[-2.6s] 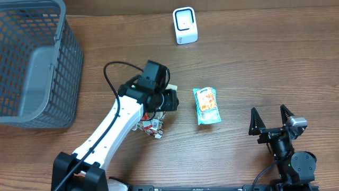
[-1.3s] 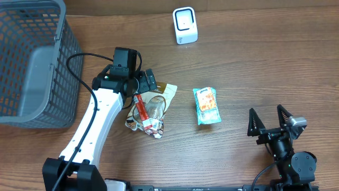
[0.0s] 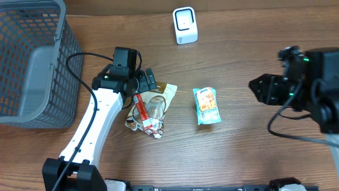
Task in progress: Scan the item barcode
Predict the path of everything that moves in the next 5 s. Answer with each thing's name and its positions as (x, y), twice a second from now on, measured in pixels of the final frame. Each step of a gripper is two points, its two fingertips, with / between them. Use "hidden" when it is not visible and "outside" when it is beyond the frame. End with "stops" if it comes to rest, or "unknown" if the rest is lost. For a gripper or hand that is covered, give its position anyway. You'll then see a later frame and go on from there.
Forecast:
small orange packet: (206, 99) (206, 99) (206, 99) (206, 99) (207, 99) (207, 99) (206, 96) (217, 92) (234, 89) (239, 95) (238, 101)
robot's right gripper: (250, 84)/(263, 85) (202, 102)/(215, 98) (188, 105)/(197, 100) (194, 102)/(203, 98) (198, 103)/(208, 99) (198, 104)/(206, 101) (203, 102)/(203, 102) (225, 76)/(225, 76) (248, 78)/(248, 78) (238, 98)/(238, 98) (240, 100)/(240, 100)

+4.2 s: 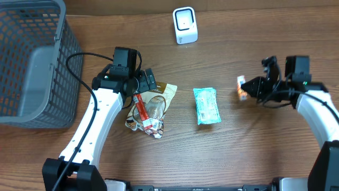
small orange packet: (242, 88) (237, 100) (239, 102) (241, 102) (242, 102) (242, 102) hidden hidden hidden hidden hidden
teal plastic pouch: (207, 106) (207, 106) (207, 106) (207, 106) (207, 106) (207, 106) (206, 106) (206, 107) (205, 107) (202, 108) (200, 108)
robot's right gripper: (242, 88)/(242, 88) (238, 99)/(238, 99) (240, 101)/(240, 101) (239, 101)/(245, 102) (240, 96)/(252, 100) (225, 90)/(238, 90) (208, 110)/(220, 107) (203, 111)/(216, 108) (200, 110)/(212, 107) (199, 108)/(211, 106) (195, 109)/(207, 107)

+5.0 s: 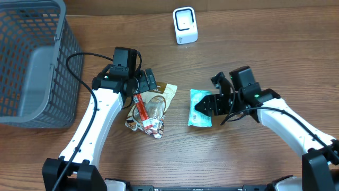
teal plastic pouch: (200, 108) (196, 109) (201, 107) (215, 104) (221, 106) (220, 108) stops
robot's right gripper: (195, 109)/(207, 107) (196, 110)/(200, 109) (199, 105)/(200, 105) (223, 105)/(224, 105) (224, 104)/(226, 103) (217, 105)/(226, 102) (226, 90)/(238, 88) (215, 113)/(227, 112) (223, 109)/(233, 109) (222, 110)/(231, 110) (221, 111)/(229, 110)

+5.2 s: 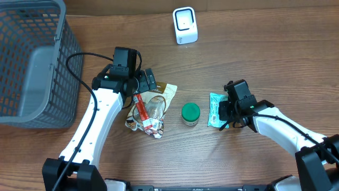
teal plastic pouch: (218, 110) (219, 110) (217, 103) (216, 96) (215, 92) (215, 93) (215, 95) (215, 96) (215, 96) (215, 96) (211, 97)
jar with green lid: (191, 114) (191, 114) (191, 114) (191, 114) (191, 114) (191, 114) (191, 114) (188, 116) (177, 127) stops
robot's right gripper: (222, 110)/(225, 110) (224, 109)/(224, 109) (226, 88)/(226, 88) (222, 93)/(222, 93) (220, 73)/(220, 73) (216, 80)/(216, 80) (208, 89)/(225, 89) (195, 106)/(208, 106) (188, 113)/(200, 111) (216, 92)/(228, 93) (211, 103)/(223, 104)

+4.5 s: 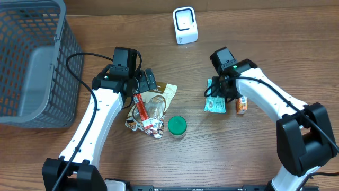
teal plastic pouch: (215, 96) (211, 97) (208, 97) (206, 98) (206, 98) (207, 97) (202, 71) (202, 30) hidden hidden (192, 11)
robot's right gripper: (216, 92)/(228, 93) (211, 103)/(223, 104) (191, 112)/(202, 114) (206, 100)/(218, 102) (210, 97)/(224, 100) (216, 101)/(216, 101) (212, 77)/(212, 77) (213, 30)/(213, 30) outside outside (196, 9)/(196, 8)

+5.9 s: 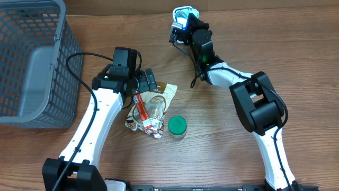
teal plastic pouch: (187, 16) (186, 18) (189, 11) (193, 3) (261, 31) (286, 80) (286, 85) stops
robot's right gripper: (191, 16)/(191, 15) (189, 19)/(190, 18) (191, 15)/(192, 15) (201, 1)/(201, 0) (276, 48)/(276, 48) (288, 81)/(295, 90) (274, 68)/(295, 84) (194, 93)/(221, 94) (163, 119)/(190, 112) (163, 124)/(189, 118) (165, 131)/(190, 125)

